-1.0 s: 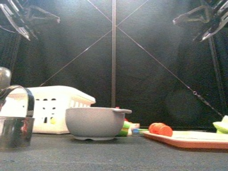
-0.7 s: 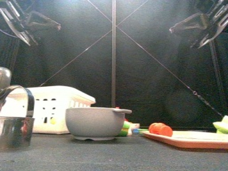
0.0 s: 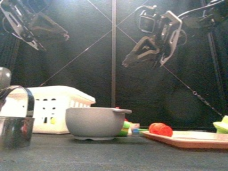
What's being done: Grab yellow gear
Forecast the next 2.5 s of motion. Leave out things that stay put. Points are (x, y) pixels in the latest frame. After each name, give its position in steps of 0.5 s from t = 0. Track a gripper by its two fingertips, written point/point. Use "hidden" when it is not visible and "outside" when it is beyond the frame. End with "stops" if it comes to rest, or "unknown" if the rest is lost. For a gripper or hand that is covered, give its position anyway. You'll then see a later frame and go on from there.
robot's left gripper: (64, 36)/(57, 26) (62, 38)/(53, 26) (59, 41)/(49, 29) (58, 43)/(48, 31) (58, 44)/(47, 32) (57, 44)/(47, 33)
robot's right gripper: (131, 56)/(131, 57) (100, 72)/(104, 83) (94, 93)/(101, 104) (90, 109)/(97, 115) (93, 114)/(99, 117) (91, 117)/(98, 120)

